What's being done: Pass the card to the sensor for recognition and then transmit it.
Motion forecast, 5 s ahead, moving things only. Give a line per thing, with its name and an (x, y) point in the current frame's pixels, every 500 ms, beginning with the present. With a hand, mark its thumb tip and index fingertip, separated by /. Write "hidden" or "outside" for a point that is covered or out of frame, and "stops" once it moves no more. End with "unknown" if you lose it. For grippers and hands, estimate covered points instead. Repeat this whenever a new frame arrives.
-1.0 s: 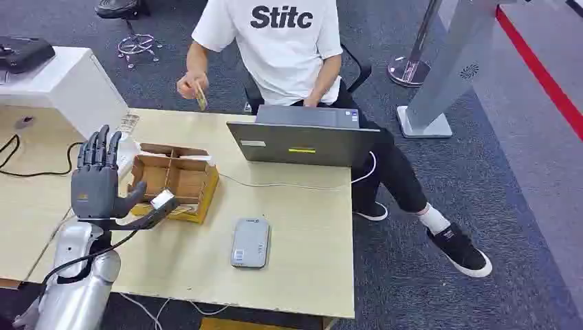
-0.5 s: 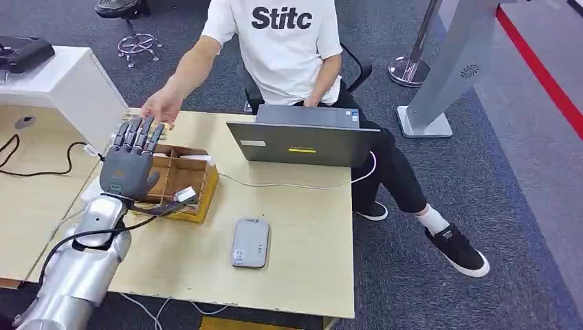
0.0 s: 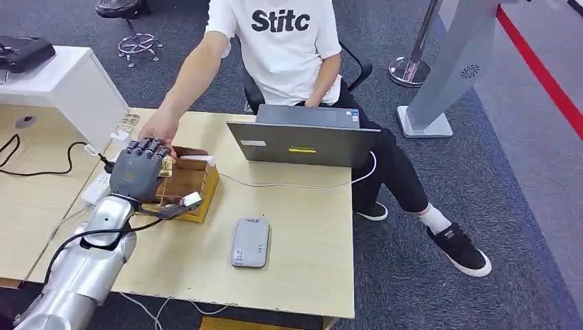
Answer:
yellow patterned card: (163, 166) (201, 187) (240, 219) (252, 237) (237, 218) (177, 159) (149, 145) (195, 122) (219, 138) (223, 143) (223, 143)
gray robot hand: (162, 173)/(167, 150) (206, 193)/(210, 178) (246, 225)/(251, 212) (257, 244)/(264, 230) (243, 224)/(247, 210) (182, 164)/(182, 152) (150, 151)/(149, 139) (166, 170)/(154, 129) (191, 196)/(175, 144) (195, 223)/(194, 172) (186, 224)/(187, 174)
human hand on the left: (160, 153)/(174, 157) (186, 141)/(193, 142) (194, 140)/(199, 140) (192, 145)/(197, 143) (189, 145)/(195, 143) (180, 141)/(186, 140) (153, 137)/(161, 141) (188, 125)/(191, 130) (206, 142)/(212, 138) (210, 148)/(216, 141) (208, 147)/(211, 142)

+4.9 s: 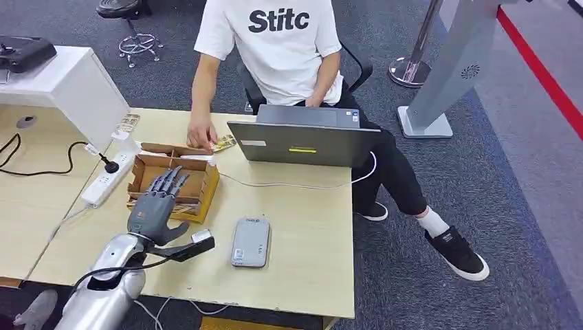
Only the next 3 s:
thin tan card: (179, 208) (179, 208) (179, 208) (181, 204) (178, 176) (176, 164) (171, 162)
gray robot hand: (188, 224)/(188, 175) (177, 219)/(181, 172) (174, 212)/(176, 191) (173, 208)/(174, 196) (172, 180)/(170, 170) (170, 170)/(169, 160) (172, 170)/(170, 154)
human hand on the left: (210, 148)/(217, 141) (196, 146)/(176, 150) (198, 146)/(177, 153) (199, 146)/(178, 153) (198, 146)/(178, 153) (196, 146)/(179, 155) (205, 148)/(178, 156)

